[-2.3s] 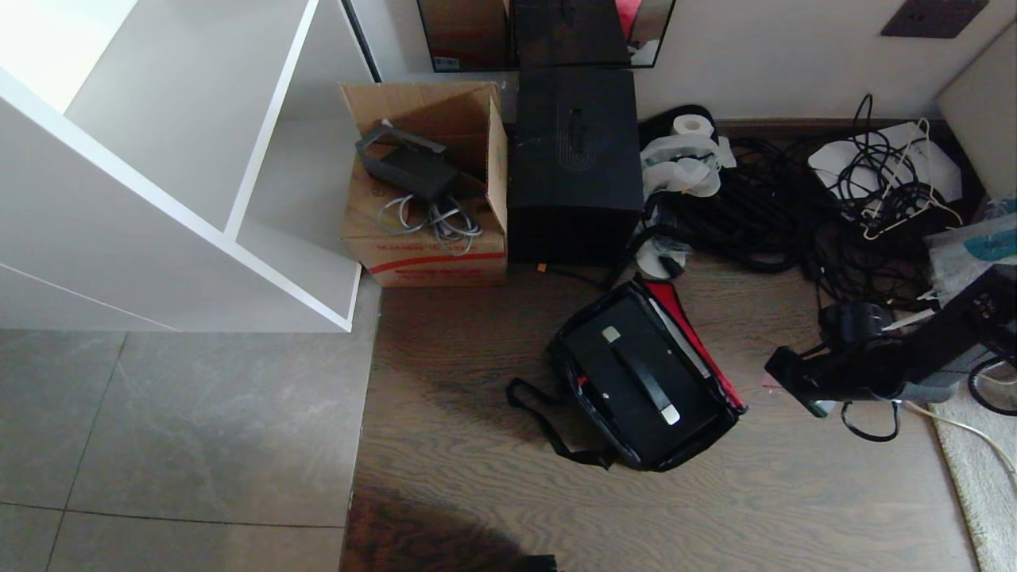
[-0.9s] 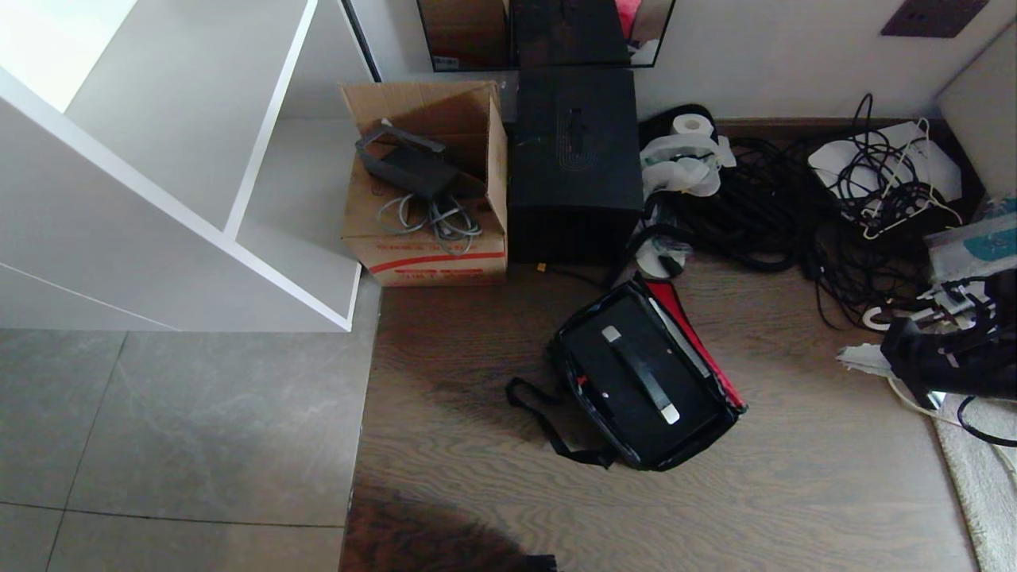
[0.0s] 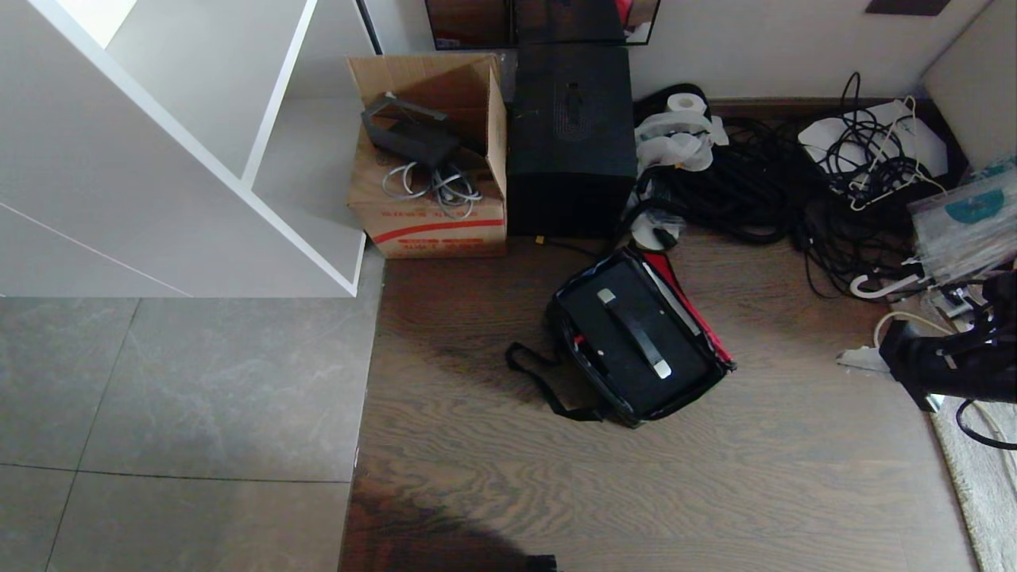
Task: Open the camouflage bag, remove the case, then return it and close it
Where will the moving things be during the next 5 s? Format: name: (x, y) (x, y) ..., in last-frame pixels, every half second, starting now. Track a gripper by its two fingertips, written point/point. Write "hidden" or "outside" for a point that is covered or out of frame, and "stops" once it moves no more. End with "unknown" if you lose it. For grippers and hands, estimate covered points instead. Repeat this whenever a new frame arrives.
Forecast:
camouflage bag: (637, 337) (639, 329) (647, 307) (649, 303) stops
robot's right gripper: (849, 350)/(850, 351) (849, 352)/(850, 353) (848, 353)/(849, 354) (848, 352)/(849, 353) (855, 335)/(855, 337) (830, 332)/(830, 333) (795, 323)/(810, 347) (767, 292)/(783, 333) (759, 276)/(771, 324) (754, 272)/(763, 324) (755, 273)/(762, 328)

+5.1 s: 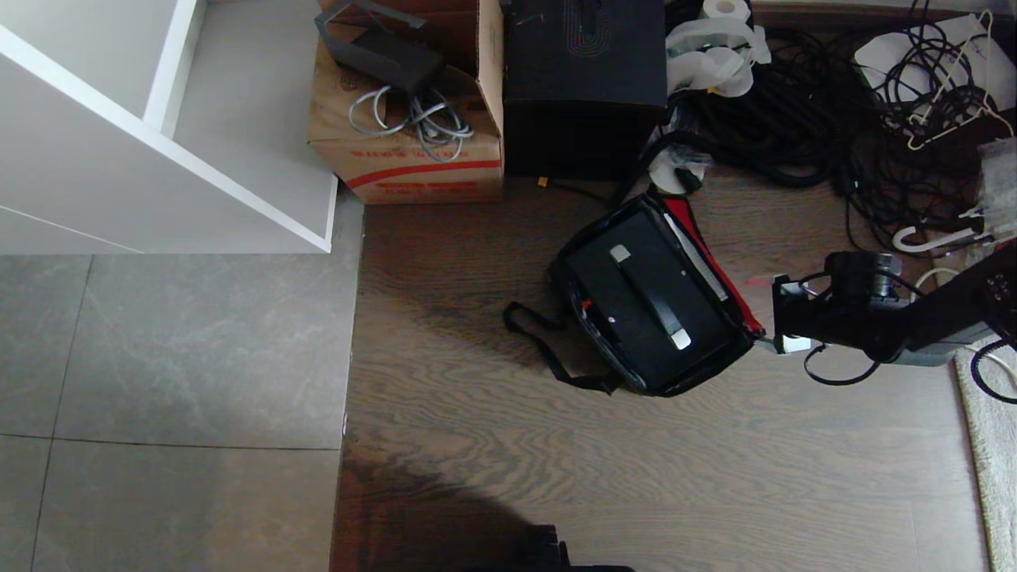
camouflage bag: (651, 297) (652, 297) (653, 296) (654, 297) (655, 297) (656, 296) (661, 293) (671, 283) (659, 287) (648, 291) (640, 294)
robot's right gripper: (755, 272)/(761, 327) (755, 280)/(759, 320) (759, 301)/(760, 303) (757, 299)/(758, 301) (754, 291)/(755, 293) (743, 279)/(744, 281) (741, 278)/(742, 280) (717, 290)/(731, 315) (681, 332)/(706, 373) (692, 324)/(717, 373) (674, 348)/(714, 386)

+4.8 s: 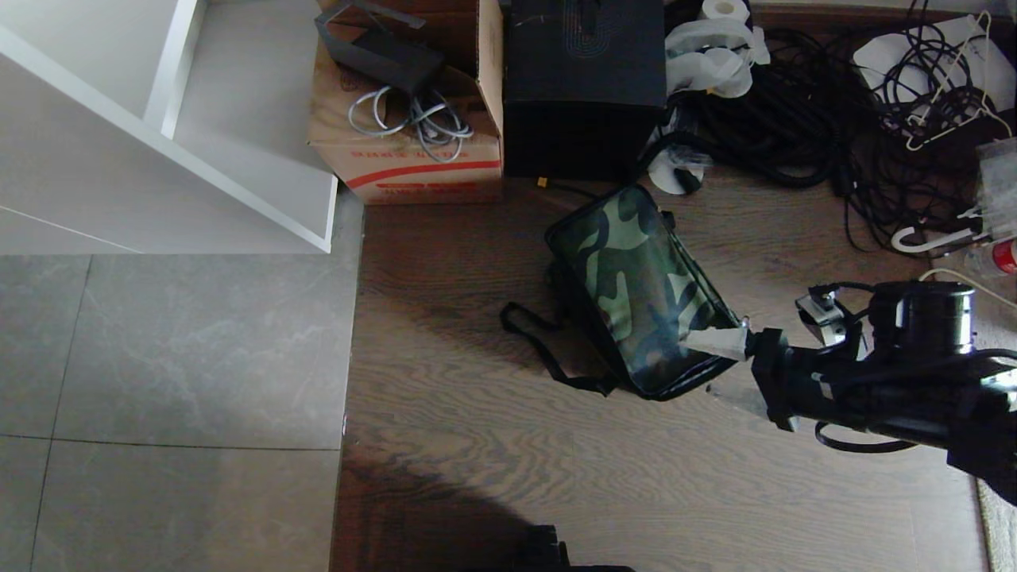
robot's right gripper: (681, 334)/(711, 381) (671, 340)/(716, 373) (667, 322)/(709, 354) (671, 319)/(715, 349) (671, 319)/(715, 347) (680, 330)/(702, 343) (707, 346)/(709, 346) (721, 369)/(722, 369) (706, 373)/(721, 379) (719, 386)/(754, 399) (821, 424)/(822, 424)

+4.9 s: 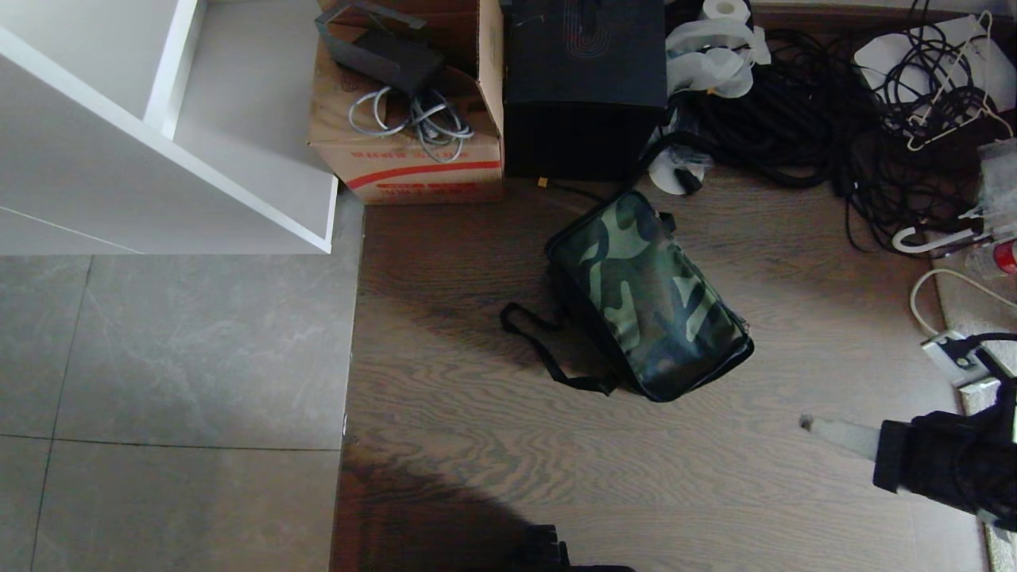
camouflage bag: (645, 297) (645, 297) (645, 297) (645, 297) (645, 297) (645, 297) (645, 297) (645, 297) (636, 314) (629, 336) (622, 359)
robot's right gripper: (806, 418)/(808, 418) (938, 539)/(940, 538) outside outside outside stops

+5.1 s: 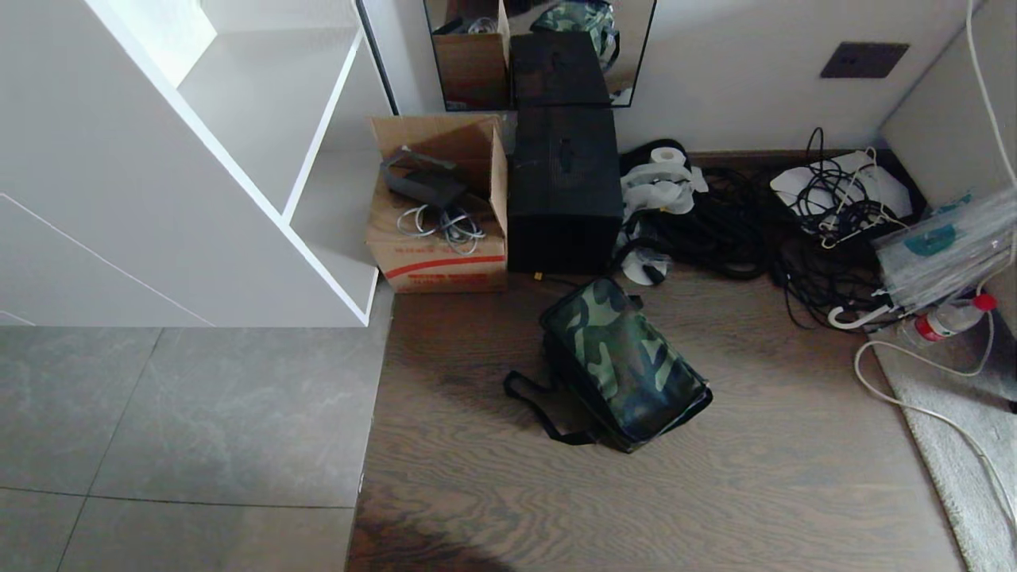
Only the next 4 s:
camouflage bag: (620, 365) (616, 389) (613, 413) (610, 436) (609, 458) (608, 479) (607, 494) stops

